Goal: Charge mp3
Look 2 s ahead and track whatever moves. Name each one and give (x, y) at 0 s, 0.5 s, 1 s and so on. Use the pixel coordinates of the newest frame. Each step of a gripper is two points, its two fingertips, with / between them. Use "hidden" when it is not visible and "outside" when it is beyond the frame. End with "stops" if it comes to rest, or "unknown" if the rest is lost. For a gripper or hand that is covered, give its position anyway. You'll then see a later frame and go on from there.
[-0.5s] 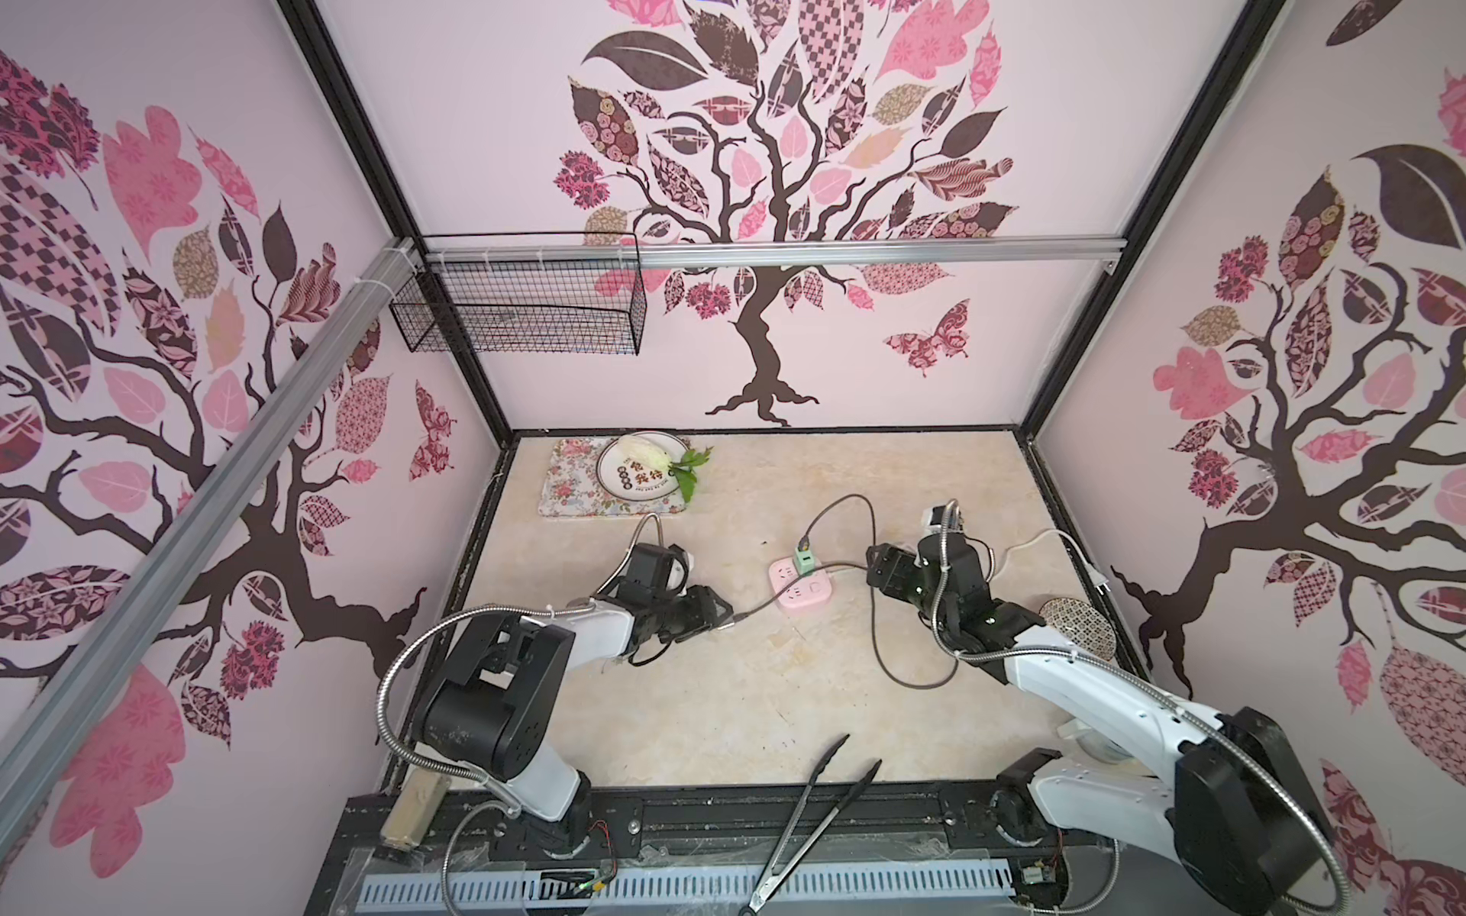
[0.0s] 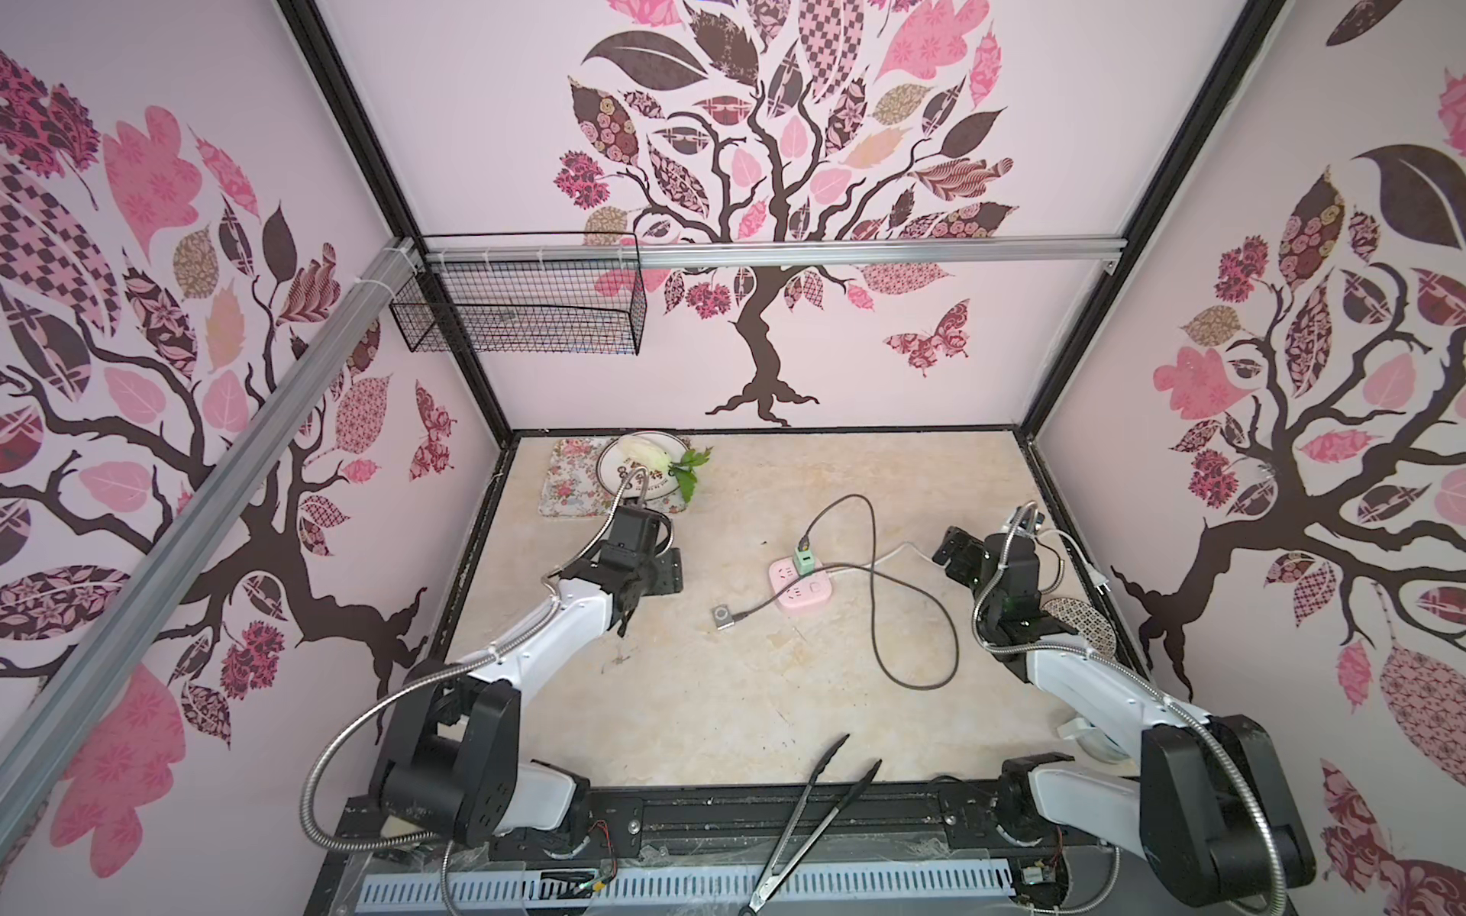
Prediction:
robot's left gripper: (631, 568)/(673, 565) (527, 586)/(571, 572) (556, 557)/(601, 550) (552, 555)/(606, 547) unknown

